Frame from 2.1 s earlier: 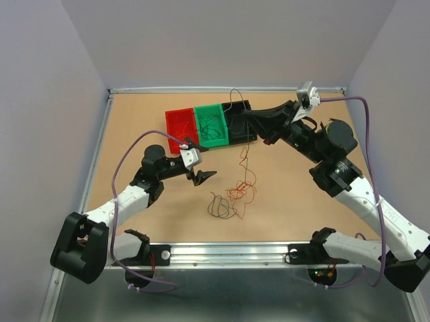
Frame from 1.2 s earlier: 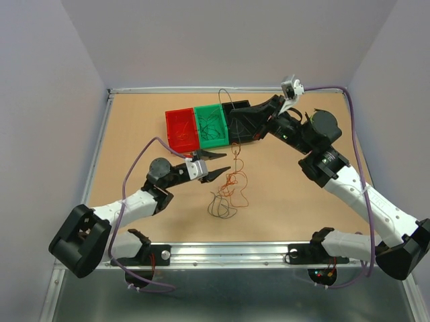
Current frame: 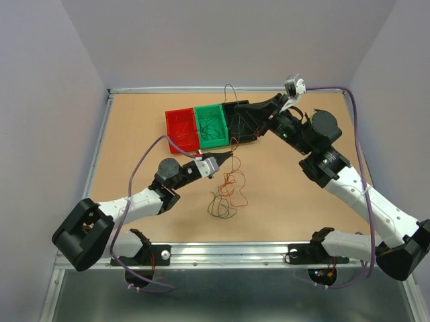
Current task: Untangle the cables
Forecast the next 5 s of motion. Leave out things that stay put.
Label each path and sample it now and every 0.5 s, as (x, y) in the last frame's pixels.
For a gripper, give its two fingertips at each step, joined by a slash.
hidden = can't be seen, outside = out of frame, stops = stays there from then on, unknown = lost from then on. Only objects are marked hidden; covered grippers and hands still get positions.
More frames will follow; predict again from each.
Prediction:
orange cable: (233, 178) (211, 150) (178, 125) (138, 141) (157, 143) (148, 146) (162, 149) (159, 148) (147, 149) (152, 149) (154, 150)
thin grey cable: (234, 129) (257, 121) (293, 124) (318, 143) (248, 107) (241, 92) (247, 87) (246, 93) (250, 84) (248, 97) (246, 105)
robot's left gripper: (232, 152)/(232, 152) (195, 131)/(195, 131) (153, 117)/(153, 117) (138, 122)/(138, 122) (138, 127)/(138, 127) (141, 129)/(141, 129) (142, 130)/(142, 130) stops
robot's right gripper: (236, 105)/(236, 105) (313, 95)/(313, 95) (349, 107)/(349, 107) (309, 96)/(309, 96) (253, 81)/(253, 81) (246, 51)/(246, 51) (250, 47)/(250, 47) (250, 53)/(250, 53) (256, 38)/(256, 38) (251, 66)/(251, 66) (252, 81)/(252, 81)

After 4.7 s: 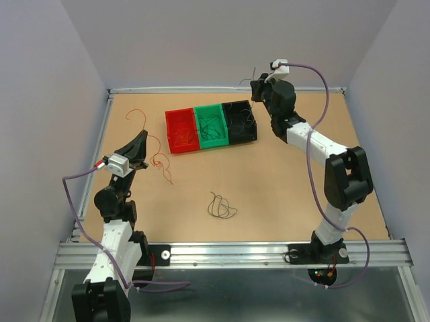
orange cable: (154, 150) (155, 150) (154, 149) (153, 149) (154, 149) (160, 150) (158, 151) (166, 154) (167, 154) (168, 156) (172, 150)
thin grey cable: (247, 102) (245, 108) (241, 120) (242, 123) (244, 127) (249, 136) stops
black bin: (239, 122) (239, 122) (239, 122) (240, 122) (242, 122) (246, 128) stops
robot's left gripper: (144, 130)/(144, 130) (146, 130)/(146, 130) (146, 130)/(146, 130) (146, 130)/(146, 130) (147, 130)/(147, 130) (149, 131)/(149, 131) (150, 131)/(150, 131) (158, 134)/(158, 134) (162, 137)/(162, 137) stops
robot's right gripper: (252, 81)/(252, 81) (248, 92)/(248, 92) (239, 108)/(239, 108) (234, 116)/(234, 116) (244, 130)/(244, 130) (243, 132)/(244, 132) (236, 114)/(248, 112) (220, 136)/(234, 128) (187, 175)/(193, 160) (181, 174)/(184, 165) (177, 167)/(177, 167)

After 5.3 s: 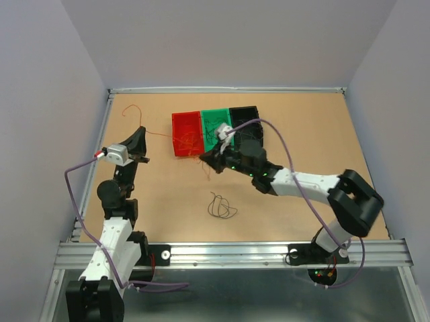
orange cable: (175, 142) (215, 136) (214, 138) (206, 132) (192, 131) (189, 129) (188, 129) (189, 135) stops
robot's left gripper: (142, 126)/(142, 126) (128, 124)/(128, 124) (138, 122)/(138, 122) (172, 118)/(172, 118) (183, 128)/(183, 128) (179, 132)/(183, 133) (165, 123)/(172, 126) (158, 119)/(165, 122) (157, 121)/(164, 124) (139, 118)/(160, 125) (133, 120)/(156, 125)
robot's right gripper: (199, 156)/(199, 156) (269, 135)/(269, 135) (270, 141)/(270, 141) (219, 123)/(219, 123) (186, 109)/(186, 109) (183, 106)/(183, 106) (183, 98)/(183, 98) (187, 124)/(187, 124) (187, 129)/(187, 129) (183, 138)/(183, 138) (184, 139)/(184, 139)

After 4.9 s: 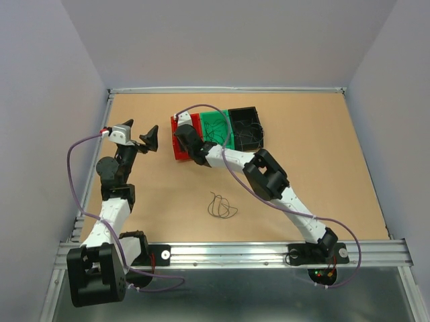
coiled grey cable: (221, 207) (221, 207) (221, 207) (221, 207) (221, 207) (239, 183) (257, 160) (253, 124) (247, 130) stops
robot's left gripper: (133, 120)/(156, 125) (135, 120)/(158, 127) (140, 121)/(162, 130) (143, 122)/(164, 131) (143, 122)/(165, 131) (143, 122)/(165, 131) (145, 123)/(166, 132) (147, 123)/(168, 133) stops
robot's right gripper: (184, 139)/(184, 139) (187, 138)/(191, 137) (194, 143)/(212, 136) (220, 201)/(236, 188) (218, 217)/(231, 204) (220, 205)/(220, 205) (252, 151)/(252, 151) (252, 115)/(252, 115) (240, 128)/(240, 128) (237, 129)/(246, 128) (235, 129)/(254, 126)

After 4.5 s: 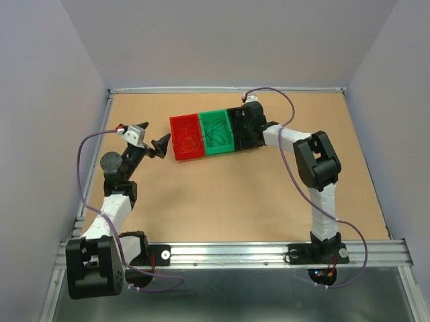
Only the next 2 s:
robot's left gripper: (148, 123)/(169, 133) (149, 123)/(170, 134) (149, 123)/(170, 134) (146, 142)/(169, 156) unknown
robot's right gripper: (237, 129)/(246, 128) (235, 129)/(254, 126) (262, 146)/(282, 139) (278, 158)/(298, 152) unknown

